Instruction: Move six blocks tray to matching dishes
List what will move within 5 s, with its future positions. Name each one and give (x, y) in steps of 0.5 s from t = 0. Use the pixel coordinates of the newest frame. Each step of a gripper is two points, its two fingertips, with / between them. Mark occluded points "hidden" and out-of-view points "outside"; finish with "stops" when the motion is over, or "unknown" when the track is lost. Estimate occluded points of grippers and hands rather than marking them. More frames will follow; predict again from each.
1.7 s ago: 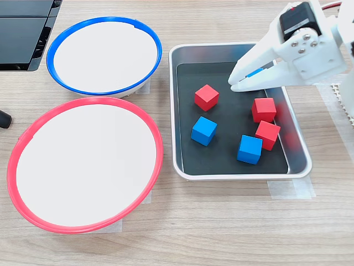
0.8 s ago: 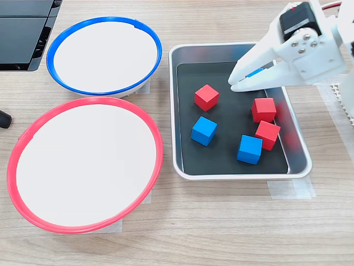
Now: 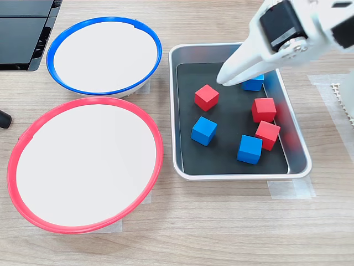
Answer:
blue block: (204, 131) (179, 94) (153, 56) (111, 41) (101, 74) stops
red block: (206, 98) (206, 98) (206, 98) (206, 98) (206, 98) (206, 98) (207, 97) (208, 96) (189, 112) (116, 153) (93, 161)
gripper: (224, 81)/(222, 80) (206, 129)/(197, 151) (175, 73)/(170, 79) (114, 46)/(105, 51) (180, 40)/(179, 41) (203, 82)/(203, 102) (198, 80)/(202, 100) (197, 89)/(209, 107) (202, 103)/(207, 110) (96, 147)/(87, 153) (119, 116)/(117, 118)

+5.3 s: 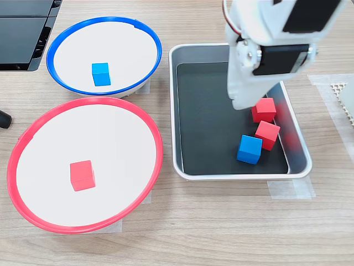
blue block: (249, 149) (249, 149) (247, 149) (225, 140) (158, 98) (117, 41) (110, 48) (103, 55) stops
blue block: hidden hidden hidden hidden hidden (253, 79) (253, 79) (253, 79) (252, 78) (179, 53) (109, 43)
gripper: (235, 100)/(236, 104) (242, 120)/(254, 135) (234, 128)/(262, 143) (220, 147)/(229, 152) (143, 77)/(143, 85) (121, 37)/(115, 46) (199, 29)/(199, 29) (264, 60)/(264, 77) (242, 71)/(243, 83) (163, 43)/(159, 48) (93, 21)/(77, 28)

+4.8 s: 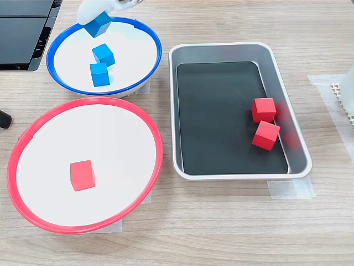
blue block: (97, 24) (127, 73) (122, 71) (118, 70) stops
red block: (264, 110) (264, 110) (264, 110) (264, 110) (264, 110) (249, 104) (149, 89) (95, 101) (105, 134) (115, 166) (115, 166)
gripper: (93, 17)/(86, 19) (127, 31)/(125, 32) (265, 76)/(266, 77) (272, 95)/(278, 110) (258, 96)/(264, 111) (258, 103)/(262, 112) (134, 64)/(130, 70) (97, 140)/(83, 156) (206, 87)/(206, 87) (253, 110)/(273, 121) (252, 130)/(272, 141)

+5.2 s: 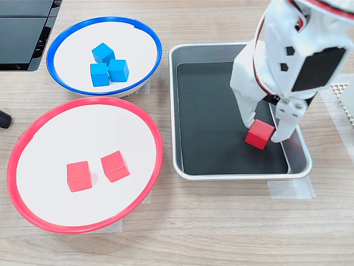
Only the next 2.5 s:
red block: (79, 176) (79, 176) (79, 176) (68, 172) (65, 171) (65, 171)
red block: (259, 134) (190, 127) (111, 120) (91, 164) (91, 176) (91, 176)
metal tray: (237, 112) (237, 112) (228, 115) stops
gripper: (252, 130)/(268, 139) (192, 124)/(196, 132) (72, 95)/(65, 99) (68, 107)/(41, 114) (202, 30)/(202, 30) (236, 85)/(236, 85)

